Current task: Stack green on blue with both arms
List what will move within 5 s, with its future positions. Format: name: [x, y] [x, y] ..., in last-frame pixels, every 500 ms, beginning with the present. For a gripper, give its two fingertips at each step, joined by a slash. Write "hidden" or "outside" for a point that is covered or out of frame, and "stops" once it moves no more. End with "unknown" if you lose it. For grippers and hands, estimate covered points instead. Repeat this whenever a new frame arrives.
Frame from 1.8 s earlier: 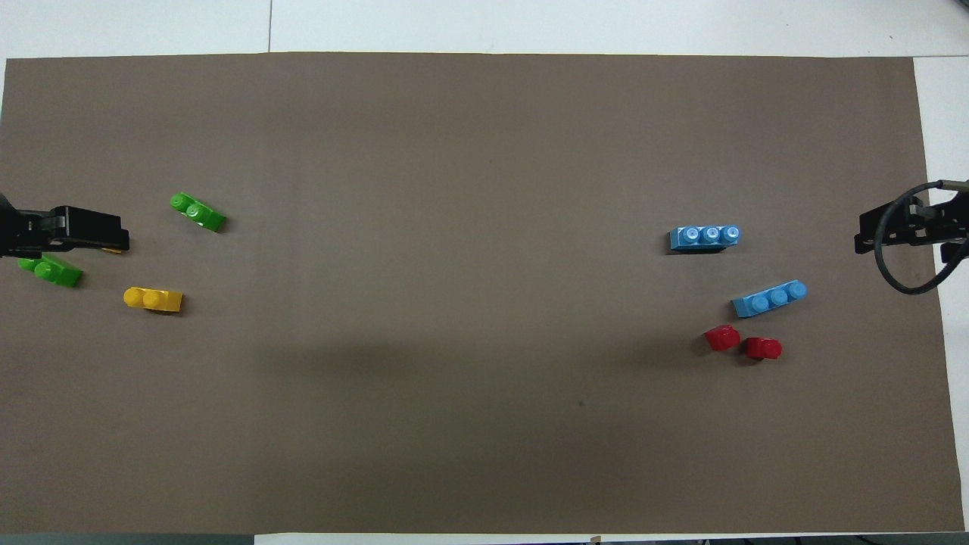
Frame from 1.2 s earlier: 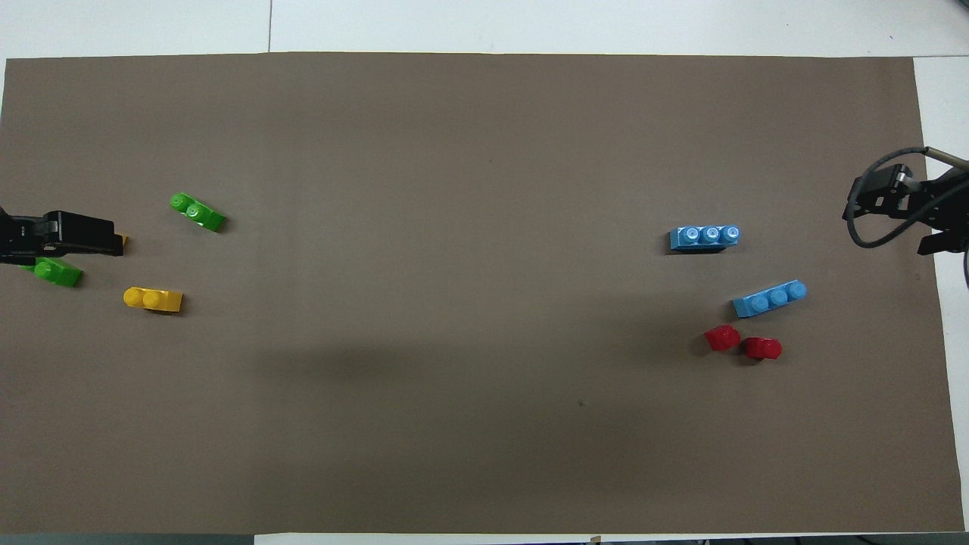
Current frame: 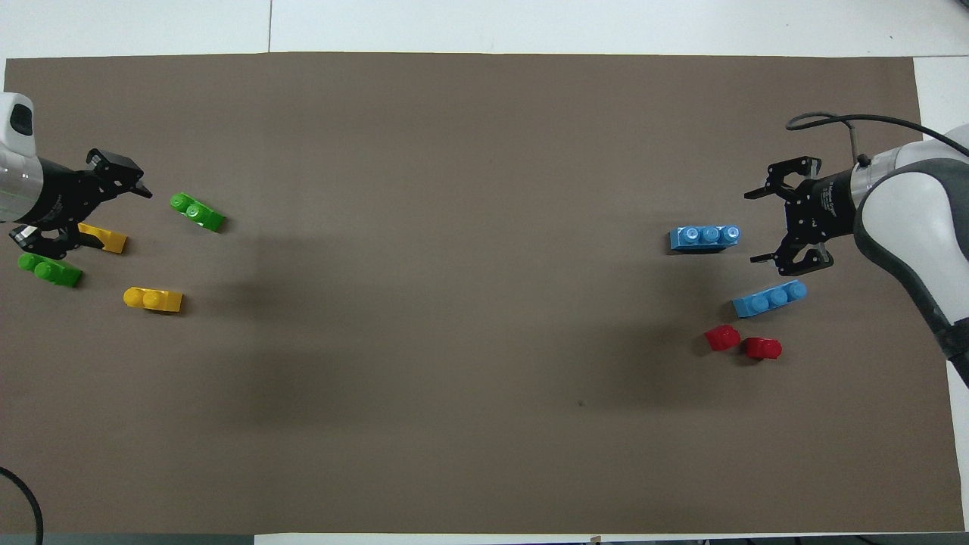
green toy brick: [197, 212] [197, 212] [197, 212] [197, 212] [197, 212] [196, 211] [194, 211] [194, 209] [212, 208] [313, 234] [438, 271]
blue toy brick: [704, 238] [704, 238] [704, 238] [704, 238] [704, 240] [628, 236] [531, 230] [476, 257] [459, 272] stops
robot's left gripper: [151, 188]/[111, 235] [168, 177]/[137, 226] [179, 171]/[153, 219] [197, 178]/[173, 225] [192, 183]/[169, 225] [191, 194]/[179, 216] [190, 196]/[181, 213] [179, 192]/[169, 211] [270, 202]/[266, 224] [388, 244]/[387, 265] [421, 257]/[421, 279]
robot's right gripper: [750, 260]/[744, 203] [744, 256]/[740, 201] [734, 255]/[731, 201] [723, 265]/[722, 215] [714, 255]/[713, 234] [713, 221]/[711, 200] [553, 229]/[552, 207] [484, 274]/[483, 254] [474, 282]/[474, 263] stops

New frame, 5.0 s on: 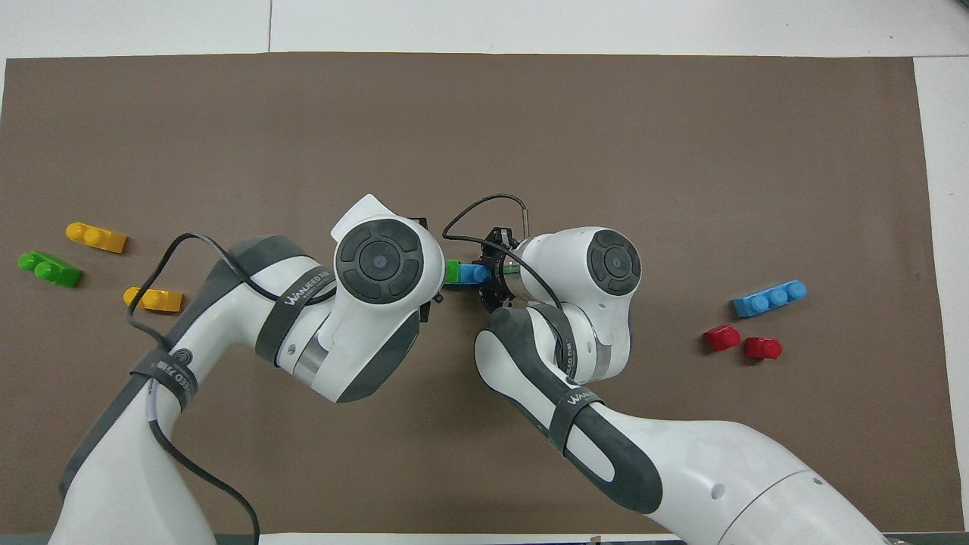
robot's left gripper: [419, 257]/[420, 278] [432, 259]/[433, 280] [433, 260]/[434, 280] [426, 240]/[423, 281] [324, 189]/[312, 251] [219, 174]/[181, 230] [160, 196]/[94, 228] [117, 230]/[38, 242] [105, 240]/[20, 252] stops
robot's right gripper: [477, 282]/[477, 264] [477, 282]/[477, 264] [477, 282]/[477, 263] [479, 285]/[479, 261] [560, 268]/[562, 220] [741, 259]/[704, 209] [896, 270]/[826, 255] [947, 288]/[864, 282] [939, 272]/[857, 267] [942, 267]/[860, 262] [945, 249]/[863, 244]

